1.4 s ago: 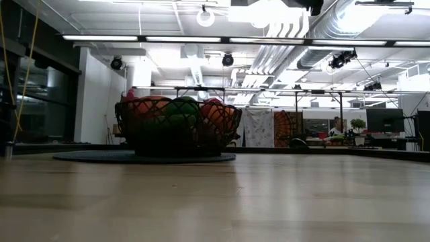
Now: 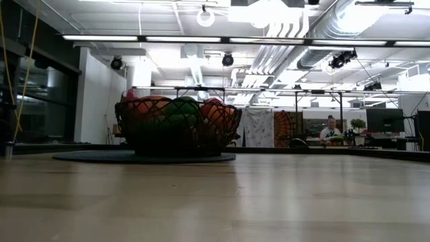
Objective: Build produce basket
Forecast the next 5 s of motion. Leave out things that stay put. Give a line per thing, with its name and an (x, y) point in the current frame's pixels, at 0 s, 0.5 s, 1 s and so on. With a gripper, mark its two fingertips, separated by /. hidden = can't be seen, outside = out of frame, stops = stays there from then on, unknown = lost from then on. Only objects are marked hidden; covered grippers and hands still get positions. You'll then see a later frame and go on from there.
robot's left gripper: outside outside outside outside (113, 29)/(113, 29) (114, 57)/(114, 57) stops
robot's right gripper: outside outside outside outside outside outside outside (330, 1)/(328, 4) (344, 25)/(344, 25) (338, 59)/(338, 59) (339, 59)/(339, 59)

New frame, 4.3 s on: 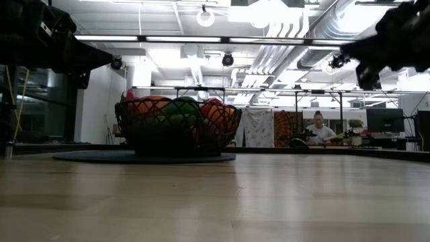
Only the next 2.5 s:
robot's right gripper: (339, 48)/(339, 48) (339, 59)/(339, 59) stops

